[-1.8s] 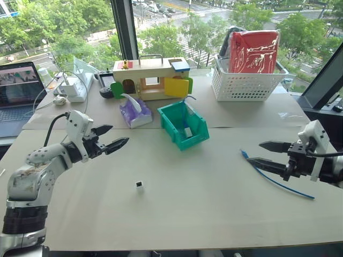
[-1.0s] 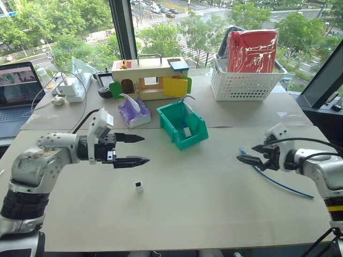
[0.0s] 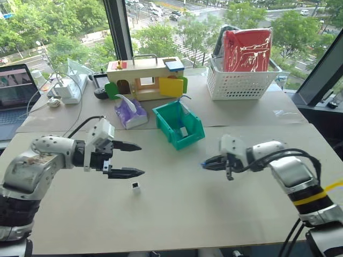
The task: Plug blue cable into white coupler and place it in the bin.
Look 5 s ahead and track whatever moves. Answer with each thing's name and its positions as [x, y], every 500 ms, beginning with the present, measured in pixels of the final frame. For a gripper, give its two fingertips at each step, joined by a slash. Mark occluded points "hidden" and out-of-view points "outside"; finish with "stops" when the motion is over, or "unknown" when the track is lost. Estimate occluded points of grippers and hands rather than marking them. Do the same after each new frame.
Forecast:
blue network cable: [241, 165] [206, 173] [203, 176] [201, 177] [204, 175] [218, 153] [236, 114] [242, 95] [249, 96] [252, 99] [252, 103]
left gripper: [142, 148]/[145, 172] [140, 152]/[143, 176] [159, 160]/[160, 183] [171, 168]/[172, 188] [175, 173]/[176, 185] [187, 161]/[188, 165] [205, 131]/[206, 135] [214, 117]/[216, 120] [219, 118]/[220, 121] [221, 121]/[222, 124] [221, 124]/[223, 127]
right gripper: [204, 162]/[203, 167] [177, 179]/[176, 185] [190, 155]/[186, 170] [206, 136]/[198, 158] [219, 130]/[209, 150] [239, 118]/[229, 131] [253, 108]/[245, 111] [235, 111]/[229, 112] [229, 111]/[224, 112] [227, 112]/[222, 115] [226, 114]/[223, 118]

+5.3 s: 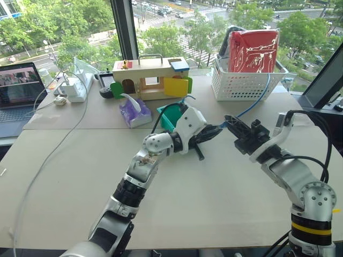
blue network cable: [252, 106] [251, 106] [249, 106] [249, 107] [249, 106] [246, 99] [240, 92] [236, 96] [232, 99] stops
left gripper: [221, 126]/[223, 129] [221, 126]/[222, 129] [220, 126]/[221, 129] [220, 126]/[222, 128] [217, 124]/[222, 129] [179, 127]/[185, 142] [142, 140]/[148, 163] [142, 160]/[146, 182] [139, 173]/[145, 193] [131, 177]/[144, 191] [135, 177]/[143, 184]
right gripper: [226, 115]/[224, 120] [226, 115]/[223, 120] [225, 116]/[223, 120] [223, 118]/[221, 122] [223, 118]/[221, 121] [219, 114]/[218, 117] [214, 111]/[213, 115] [211, 116]/[209, 119] [208, 118]/[207, 122] [206, 118]/[205, 122] [205, 118]/[204, 122]

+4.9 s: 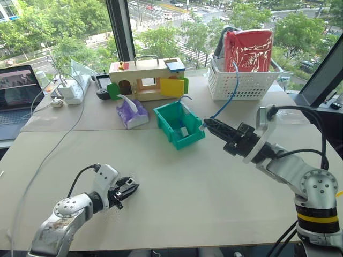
blue network cable: [229, 100] [230, 100] [237, 103] [241, 101] [237, 102] [233, 104] [230, 103] [230, 103] [231, 102] [230, 101] [229, 105]
white coupler: [131, 183] [147, 181] [158, 177] [161, 175] [158, 176] [159, 175] [161, 175] [160, 176] [159, 177] [156, 182] [167, 177]
left gripper: [131, 177]/[139, 184] [150, 178]/[155, 186] [166, 179]/[163, 186] [168, 175]/[163, 183] [156, 158]/[152, 181] [148, 169]/[154, 186] [143, 179]/[160, 189] [149, 178]/[162, 187] [155, 177]/[164, 184] [160, 180]/[164, 189] [170, 172]/[173, 183]
right gripper: [205, 118]/[204, 122] [206, 119]/[204, 122] [210, 123]/[209, 126] [213, 119]/[211, 123] [212, 120]/[210, 123] [208, 122]/[207, 124] [205, 122]/[204, 125] [205, 122]/[204, 124] [206, 121]/[204, 124] [206, 120]/[205, 123] [205, 124]/[204, 127]

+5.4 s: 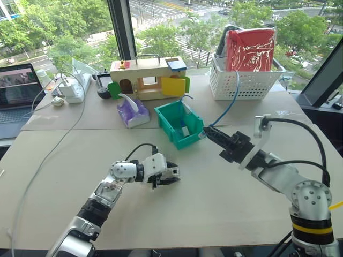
blue network cable: [228, 108] [228, 104] [228, 104] [225, 114] [228, 114] [230, 114] [226, 131] [223, 141] [225, 138] [222, 137] [213, 142]
white coupler: [175, 172] [175, 172] [175, 173] [173, 171] [180, 170] [187, 170] [193, 178] [194, 177] [194, 171] [194, 172] [193, 175]
left gripper: [178, 166]/[180, 179] [171, 165]/[177, 179] [176, 169]/[179, 179] [175, 169]/[176, 176] [181, 168]/[183, 176] [188, 168]/[190, 176] [193, 175]/[196, 184] [194, 174]/[196, 183] [195, 169]/[198, 177] [195, 169]/[199, 176] [194, 172]/[198, 180]
right gripper: [204, 126]/[203, 130] [204, 124]/[202, 127] [204, 124]/[202, 127] [202, 134]/[200, 137] [203, 134]/[202, 137] [205, 133]/[204, 137] [203, 152]/[201, 155] [201, 160]/[200, 163] [203, 158]/[202, 161] [202, 157]/[200, 160] [196, 165]/[195, 168]

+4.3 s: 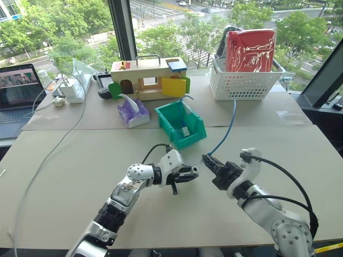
blue network cable: [226, 134] [217, 140] [207, 145] [215, 147] [223, 150] [219, 149] [215, 145] [216, 148] [210, 146] stops
white coupler: [195, 170] [193, 174] [192, 177] [193, 177] [193, 178] [193, 178] [194, 178] [195, 178] [196, 177] stops
left gripper: [196, 168]/[199, 175] [195, 171]/[198, 179] [194, 174]/[197, 182] [194, 175]/[197, 182] [195, 175]/[197, 183] [195, 175]/[197, 183] [195, 175]/[198, 183] [196, 175]/[199, 182] [197, 175]/[200, 182] stops
right gripper: [204, 154]/[202, 157] [198, 162]/[197, 165] [193, 169]/[191, 172] [198, 170]/[196, 173] [204, 171]/[202, 174] [201, 169]/[199, 172] [196, 167]/[195, 170] [197, 168]/[196, 171] stops

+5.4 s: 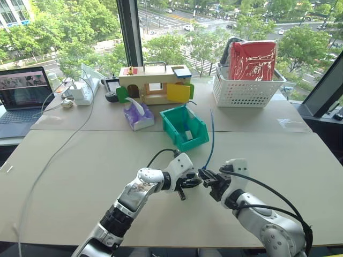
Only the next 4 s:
blue network cable: [212, 146] [208, 146] [207, 147] [207, 147] [207, 147] [200, 138] [187, 117] [173, 97] [156, 109]
white coupler: [198, 177] [198, 178] [197, 179] [197, 179] [196, 180] [193, 172] [187, 153] [181, 133] [176, 134]
left gripper: [198, 175]/[202, 181] [199, 176]/[203, 182] [197, 177]/[201, 183] [197, 177]/[201, 183] [194, 174]/[201, 185] [184, 168]/[195, 184] [169, 162]/[182, 178] [155, 157]/[169, 171] [148, 153]/[163, 167]
right gripper: [200, 169]/[198, 171] [199, 170]/[198, 173] [198, 171]/[197, 174] [198, 171]/[196, 174] [198, 171]/[196, 173] [194, 162]/[193, 165] [187, 142]/[185, 145] [180, 121]/[178, 125] [177, 114]/[171, 118]

